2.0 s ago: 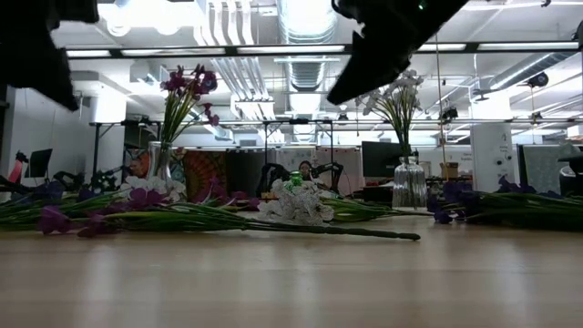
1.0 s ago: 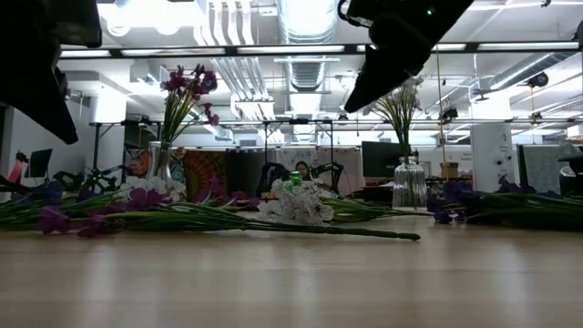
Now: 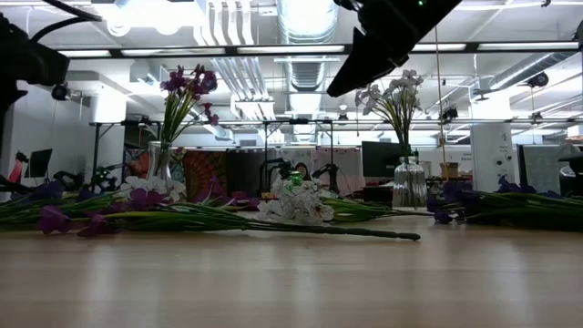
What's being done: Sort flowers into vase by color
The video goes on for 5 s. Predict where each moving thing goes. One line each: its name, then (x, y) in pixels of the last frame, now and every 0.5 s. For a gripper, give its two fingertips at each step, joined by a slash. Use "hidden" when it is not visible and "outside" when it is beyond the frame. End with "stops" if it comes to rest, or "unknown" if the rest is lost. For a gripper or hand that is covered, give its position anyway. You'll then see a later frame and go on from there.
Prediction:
magenta flower bunch: (196, 220) (196, 220) (196, 220) (196, 220) (196, 220) (196, 220) (202, 220) (211, 220) stops
robot's left gripper: outside outside outside outside outside outside outside (4, 114)/(6, 115) outside outside outside
robot's right gripper: (330, 93)/(333, 94) (329, 92)/(332, 93) (328, 92)/(332, 93) (328, 92)/(332, 94) (328, 93)/(332, 95) (327, 92)/(332, 94) (328, 93)/(332, 94) (328, 93)/(332, 94) (358, 87)/(362, 90) (385, 81)/(388, 87) (483, 114)/(486, 117)

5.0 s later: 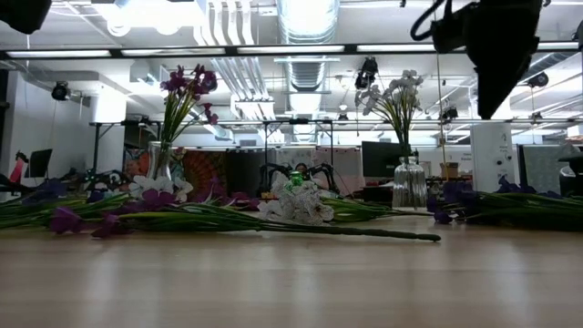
dark violet flower bunch: (38, 201) (38, 201) (38, 201) (38, 201) (42, 197) (46, 193) (27, 193) (25, 201) (25, 201) (25, 201) (51, 198)
robot's right gripper: (483, 114)/(486, 117) (434, 103)/(436, 108) (418, 96)/(419, 103) (411, 93)/(412, 100) (411, 93)/(412, 101) (413, 96)/(414, 103) (410, 94)/(411, 101) (410, 95)/(411, 102) (404, 96)/(404, 103) stops

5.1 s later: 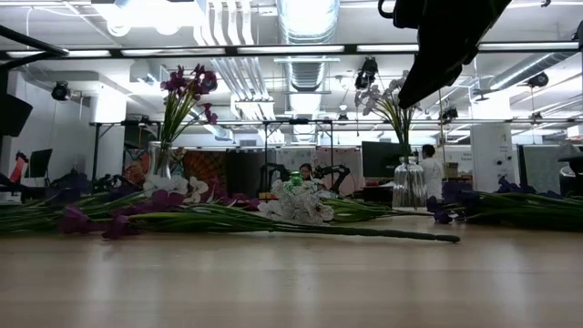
dark violet flower bunch: (56, 198) (77, 140) (97, 83) (159, 4) hidden hidden (220, 6) (234, 15) (226, 21) (219, 24) (218, 25)
white flower bunch: (110, 204) (107, 199) (103, 194) (103, 202) (104, 208) stops
robot's left gripper: outside outside outside outside outside outside outside (238, 30)/(237, 30) (219, 43)/(219, 43) (217, 49)/(217, 49) (217, 48)/(217, 48)
robot's right gripper: (401, 99)/(401, 106) (401, 101)/(401, 108) (401, 102)/(401, 109) (397, 98)/(397, 106) (370, 82)/(369, 90) (351, 63)/(350, 72) (349, 36)/(346, 49) outside/(305, 15) outside/(259, 25) outside/(229, 25) outside/(228, 24)

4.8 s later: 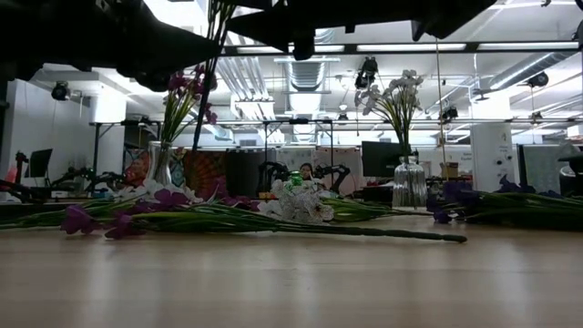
dark violet flower bunch: (218, 25) (218, 24) (221, 24) (241, 26) (278, 34) (295, 56) (293, 70) (290, 76) (287, 80) (287, 83) (286, 88)
robot's left gripper: (217, 49)/(216, 49) (217, 49)/(217, 49) (219, 49)/(217, 41) (219, 64)/(215, 50) (217, 75)/(213, 64) (217, 77)/(213, 66) (215, 84)/(211, 74) (215, 89)/(210, 79) stops
robot's right gripper: outside/(229, 25) (213, 4)/(220, 15) (216, 9)/(216, 10) (231, 23)/(231, 23) (275, 32)/(275, 32) (291, 67)/(291, 67) (290, 77)/(290, 78) (286, 95)/(287, 96) (285, 95)/(288, 96) stops

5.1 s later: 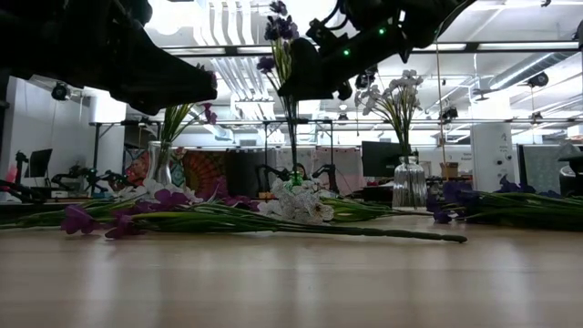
dark violet flower bunch: (286, 89) (277, 94) (255, 102) stops
white flower bunch: (104, 208) (104, 208) (104, 208) (104, 208) (104, 208) (104, 208) (104, 208) (104, 208) (104, 208) (110, 191) (128, 102)
robot's left gripper: (214, 92)/(210, 82) (214, 92)/(210, 82) (214, 89)/(210, 77) (173, 89)/(164, 70) (57, 147)/(46, 138) (12, 165)/outside (5, 191)/outside (11, 211)/(8, 223) (12, 227)/(12, 228) (19, 207)/(19, 207) (59, 118)/(59, 118)
robot's right gripper: (281, 93)/(292, 97) (284, 97)/(298, 103) (290, 98)/(303, 104) (339, 78)/(346, 88) (378, 89)/(377, 101) (451, 87)/(449, 100) (481, 60)/(478, 81) (457, 59)/(452, 82) (455, 60)/(449, 82) (452, 61)/(446, 82) (432, 61)/(425, 82)

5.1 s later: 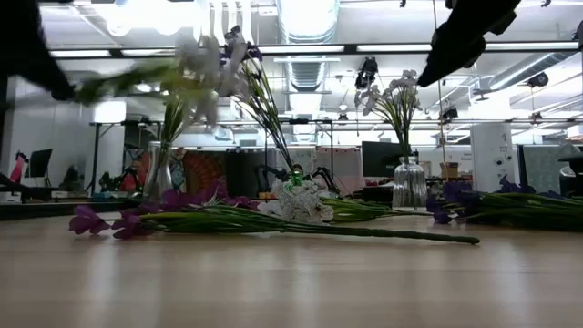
white flower bunch: (132, 82) (96, 2) (199, 3) (249, 5) (263, 8) (268, 7) (270, 7) (343, 9) (373, 26) (403, 44) (407, 64)
robot's left gripper: (72, 94)/(72, 94) outside outside outside outside (266, 6)/(266, 6) (264, 10)/(266, 1) (243, 22)/(245, 5) (216, 18)/(215, 1) (199, 36)/(196, 22) (184, 58)/(180, 48)
robot's right gripper: (428, 63)/(421, 83) (344, 12)/(341, 35) outside/(295, 1) outside outside outside outside (333, 5)/(333, 6) (381, 31)/(382, 31) (397, 45)/(398, 45) (400, 61)/(401, 61)

